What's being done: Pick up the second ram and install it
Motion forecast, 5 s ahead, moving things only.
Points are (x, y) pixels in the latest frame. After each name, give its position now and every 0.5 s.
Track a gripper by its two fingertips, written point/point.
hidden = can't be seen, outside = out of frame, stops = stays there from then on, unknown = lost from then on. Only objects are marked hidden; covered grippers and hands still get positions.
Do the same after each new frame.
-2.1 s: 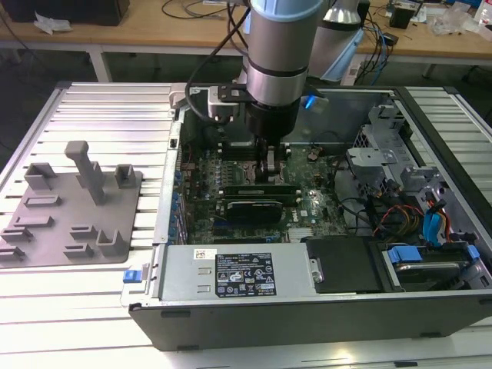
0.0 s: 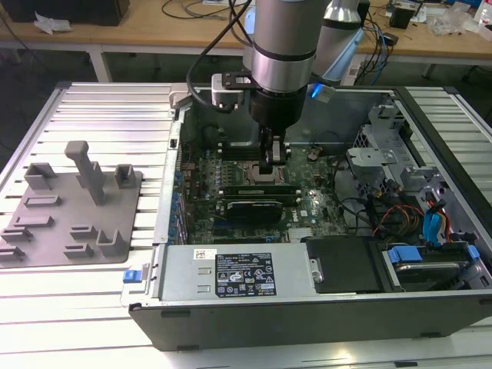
gripper: (263, 180)/(263, 180) (263, 180)/(263, 180) (264, 180)/(264, 180) (276, 180)/(276, 180) (288, 180)/(288, 180) (288, 182)/(288, 182) (288, 186)/(288, 186) (289, 187)/(289, 187) (290, 187)/(290, 187) stops

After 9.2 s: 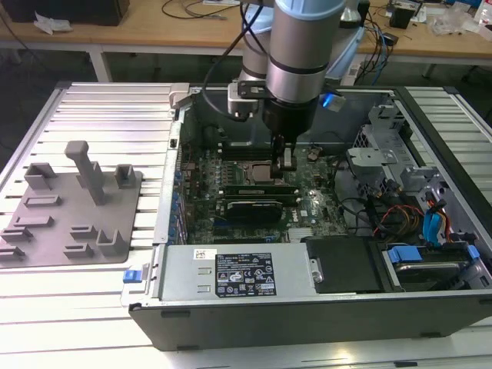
gripper: (274, 185)/(274, 185) (259, 185)/(259, 185) (249, 185)/(249, 185) (248, 186)/(248, 186) (247, 187)/(247, 187) (246, 191)/(246, 191) (246, 193)/(246, 193) (246, 194)/(246, 194) (246, 195)/(246, 195) (246, 195)/(246, 195) (246, 188)/(246, 188)

